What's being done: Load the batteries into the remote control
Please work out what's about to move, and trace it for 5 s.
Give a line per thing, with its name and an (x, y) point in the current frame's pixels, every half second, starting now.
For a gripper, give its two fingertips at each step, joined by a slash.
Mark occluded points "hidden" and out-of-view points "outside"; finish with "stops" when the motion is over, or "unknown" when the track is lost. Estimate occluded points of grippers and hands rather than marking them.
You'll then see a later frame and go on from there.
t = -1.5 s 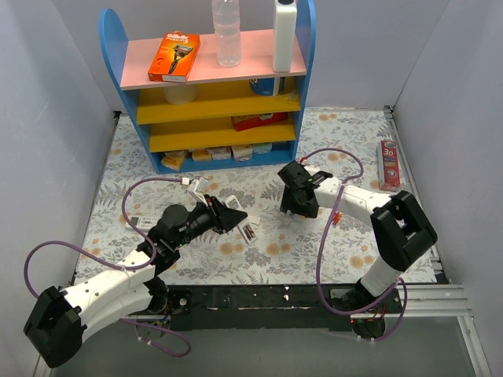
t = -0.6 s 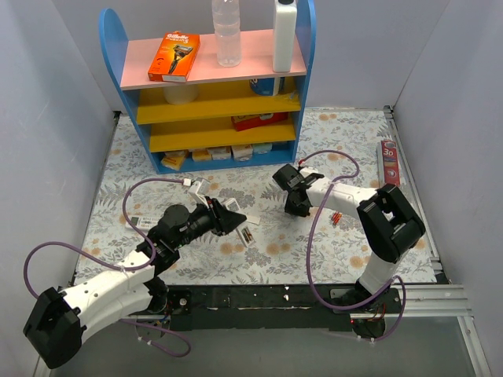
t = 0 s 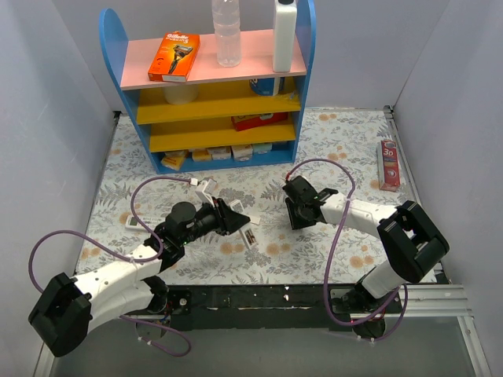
white remote control: (244, 224) (245, 221) (246, 219) (250, 219) (254, 218) stops
small dark battery: hidden hidden hidden hidden (277, 216) (266, 227) stops
robot's left gripper: (245, 216)/(249, 217) (243, 211)/(246, 211) (246, 211)/(249, 211) (251, 213)/(254, 213) (256, 212)/(258, 211) (259, 208)/(261, 208) stops
robot's right gripper: (294, 226)/(301, 224) (294, 227)/(301, 225) (304, 231)/(305, 230) (302, 226)/(303, 226) (280, 220)/(280, 220) (272, 234)/(273, 233) stops

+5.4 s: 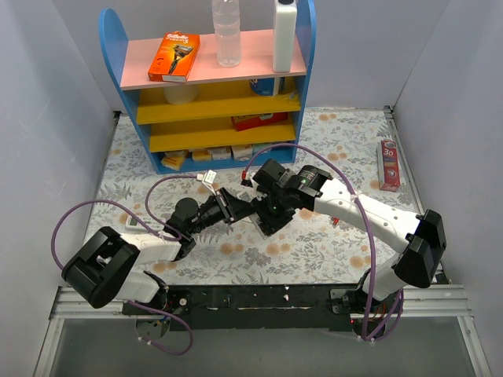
white remote control: (255, 215) (256, 216) (259, 218) (259, 218) (259, 217) (259, 217) (259, 216) (257, 217) (251, 218) (241, 218) (220, 218)
small dark battery: (263, 225) hidden (268, 229) hidden hidden hidden hidden hidden (259, 229) (251, 227) (232, 226)
robot's left gripper: (258, 207)/(259, 206) (259, 209)/(260, 208) (261, 211)/(262, 209) (262, 212)/(263, 209) (262, 212)/(263, 210) (262, 212)/(264, 210) (262, 210)/(263, 208) (262, 209)/(263, 208) (259, 209)/(260, 208) (246, 210)/(249, 208) (218, 213)/(221, 210)
robot's right gripper: (267, 233)/(271, 230) (263, 231)/(271, 223) (277, 234)/(278, 225) (276, 238)/(276, 233) (273, 238)/(272, 235) (269, 235)/(269, 232) (266, 231)/(266, 231) (261, 227)/(261, 227) (257, 227)/(258, 226) (267, 219)/(275, 207) (263, 235)/(274, 220)

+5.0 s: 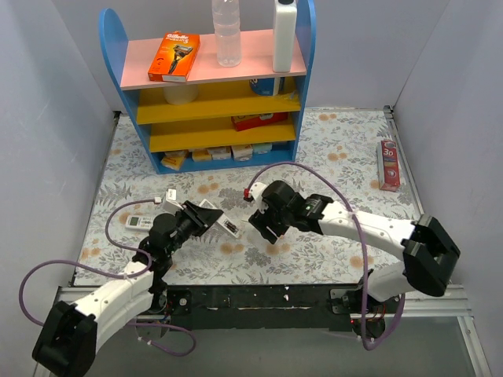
white remote control: (220, 218) (211, 223) (209, 224) (217, 219) (224, 215) (225, 214) (223, 215) (223, 217) (224, 217) (223, 217) (207, 215)
small dark battery: (232, 226) (222, 230) (221, 232) (228, 227) (235, 224) (236, 223) (234, 224) (234, 225) (235, 225) (234, 225) (220, 222)
white battery cover: (252, 219) hidden hidden hidden (271, 235) hidden hidden hidden hidden (257, 251) (256, 252)
robot's left gripper: (218, 212)/(221, 210) (208, 217)/(211, 214) (206, 218)/(209, 216) (214, 214)/(217, 211) (226, 211)/(228, 209) (224, 208)/(227, 206) (222, 209)/(224, 207) (222, 211)/(224, 209) (222, 211)/(225, 209) (223, 211)/(226, 209) (203, 203)/(206, 201)
robot's right gripper: (263, 235)/(274, 220) (254, 229)/(263, 215) (253, 225)/(258, 216) (267, 231)/(269, 227) (281, 234)/(281, 234) (279, 241)/(285, 233) (279, 242)/(284, 233) (279, 243)/(284, 234) (279, 242)/(282, 237) (279, 238)/(281, 235) (260, 250)/(265, 240)

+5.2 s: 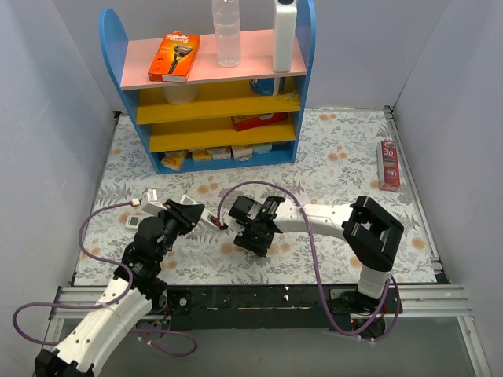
white remote control: (201, 214) (197, 211) (196, 211) (194, 212) (196, 211) (198, 210) (202, 210) (205, 210) (205, 211) (211, 212) (220, 211)
small dark battery: (214, 220) (209, 218) (208, 218) (206, 218) (208, 218) (211, 217) (215, 218) (216, 218) (217, 219) (223, 221) (231, 220)
robot's left gripper: (199, 207)/(202, 204) (193, 204)/(196, 202) (190, 205)/(194, 203) (188, 204)/(192, 202) (191, 205)/(194, 203) (194, 203)/(198, 201) (199, 204)/(203, 202) (201, 204)/(204, 202) (201, 204)/(205, 202) (208, 206)/(211, 204) (218, 207)/(221, 205)
robot's right gripper: (259, 254)/(263, 244) (267, 245)/(272, 233) (253, 222)/(260, 213) (236, 253)/(240, 246) (254, 260)/(258, 253) (275, 254)/(282, 245) (283, 249)/(291, 235) (281, 249)/(285, 237) (282, 247)/(285, 239) (283, 247)/(285, 241) (277, 243)/(280, 238)

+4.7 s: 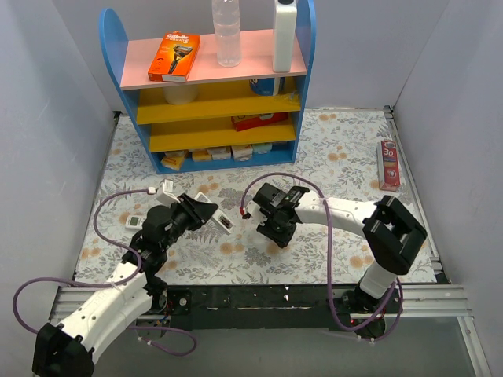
white remote control: (215, 213) (223, 209) (234, 209) (240, 209) (242, 207) stops
small dark battery: (226, 222) (234, 219) (244, 219) (251, 217) hidden hidden hidden hidden hidden hidden hidden
robot's left gripper: (213, 206)/(216, 204) (222, 203)/(225, 202) (233, 202)/(236, 200) (241, 200)/(244, 198) (243, 198)/(245, 196) (244, 199)/(246, 197) (245, 200)/(246, 198) stops
robot's right gripper: (280, 245)/(283, 240) (274, 241)/(278, 236) (264, 230)/(269, 226) (261, 230)/(266, 227) (263, 229)/(268, 225) stops

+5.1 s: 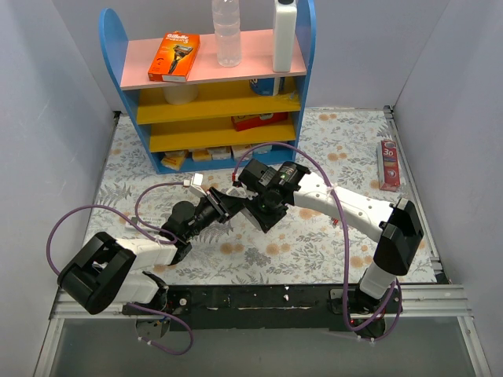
white remote control: (246, 208) (246, 208) (246, 208) (246, 208) (247, 210) (249, 210) (254, 210) stops
robot's left gripper: (248, 201)/(249, 200) (248, 201)/(249, 199) (248, 202)/(249, 200) (248, 201)/(249, 199) (249, 201)/(250, 199) (250, 203)/(251, 201) (257, 203)/(258, 201) (260, 205)/(262, 203) stops
robot's right gripper: (265, 230)/(270, 226) (265, 229)/(270, 225) (264, 231)/(271, 225) (263, 231)/(272, 223) (260, 229)/(271, 218) (260, 228)/(271, 211) (277, 237)/(275, 217) (271, 245)/(267, 226) (272, 246)/(267, 228) (269, 243)/(265, 226) (266, 239)/(262, 224)

